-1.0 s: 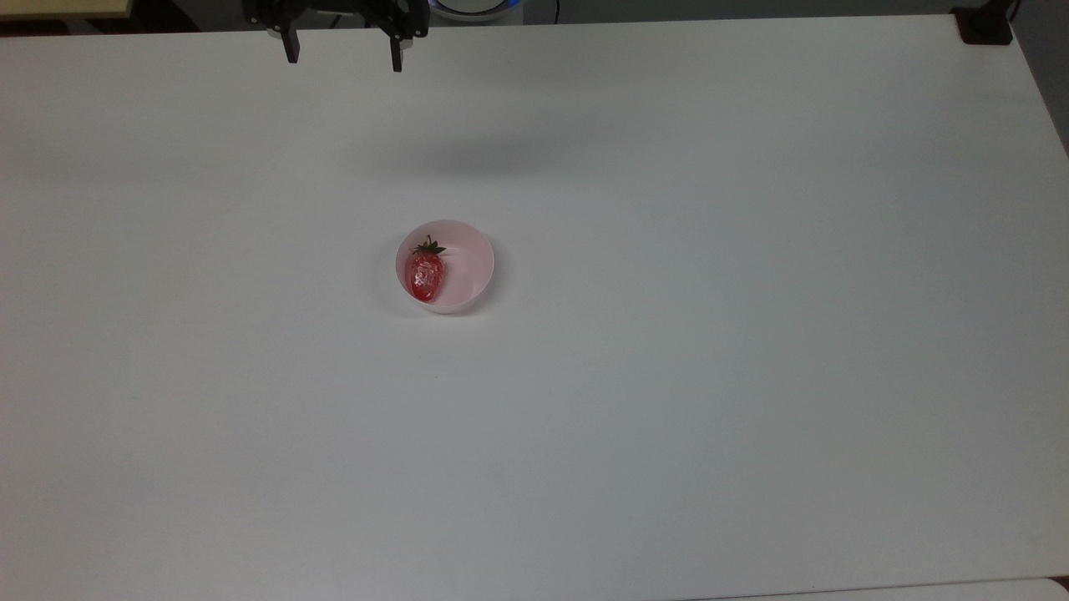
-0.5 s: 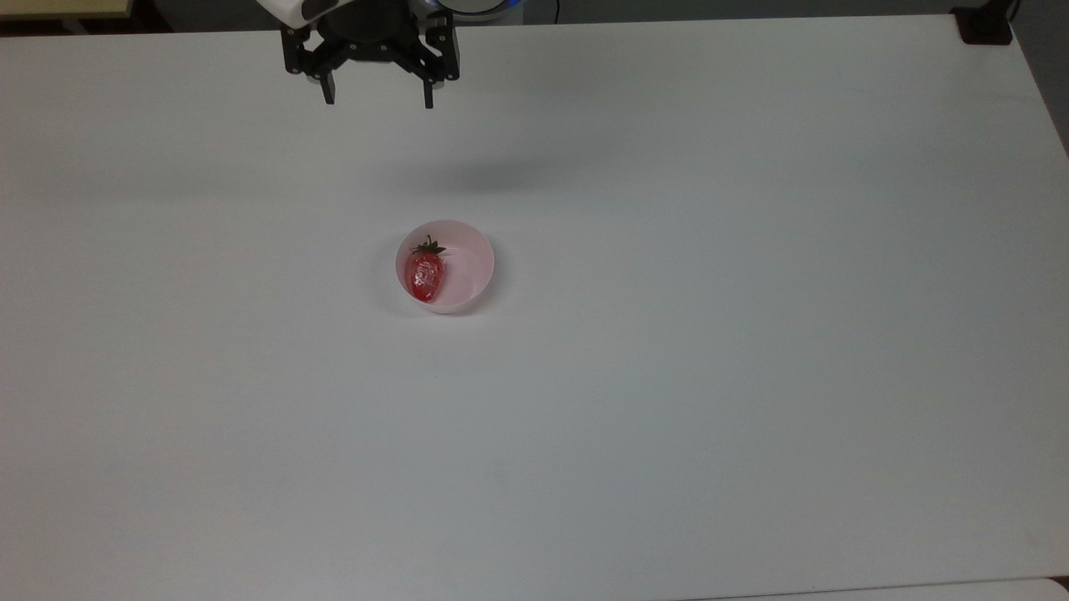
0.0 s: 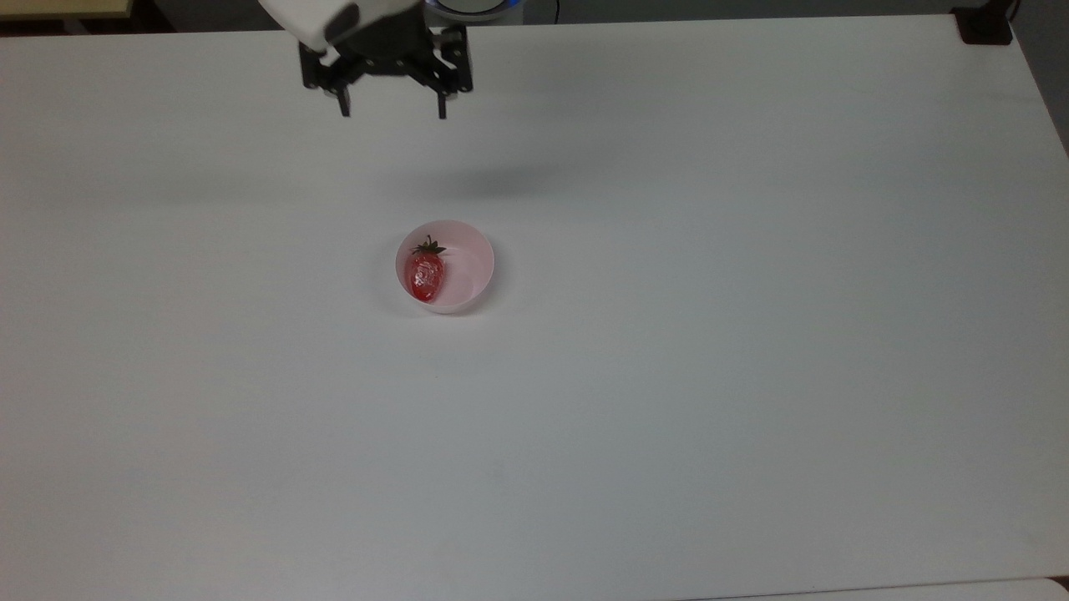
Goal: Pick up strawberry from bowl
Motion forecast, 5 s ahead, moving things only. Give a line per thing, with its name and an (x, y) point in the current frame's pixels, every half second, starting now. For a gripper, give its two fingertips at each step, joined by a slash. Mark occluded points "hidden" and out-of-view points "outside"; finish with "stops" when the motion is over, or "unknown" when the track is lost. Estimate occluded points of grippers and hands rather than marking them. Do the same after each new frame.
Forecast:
red strawberry: (424, 270) (424, 270) (424, 270) (429, 272) (434, 272) (441, 275) (441, 273) (370, 261) (261, 285) (215, 308) (212, 309)
gripper: (349, 109)/(435, 111) (383, 205)/(454, 204) (391, 258)/(445, 256) (414, 258)/(463, 253) (411, 277)/(463, 269) (422, 278)/(453, 273) (425, 275)/(457, 271) (345, 260)/(381, 258) (204, 290)/(238, 293) (179, 294)/(246, 303) (248, 156)/(333, 176)

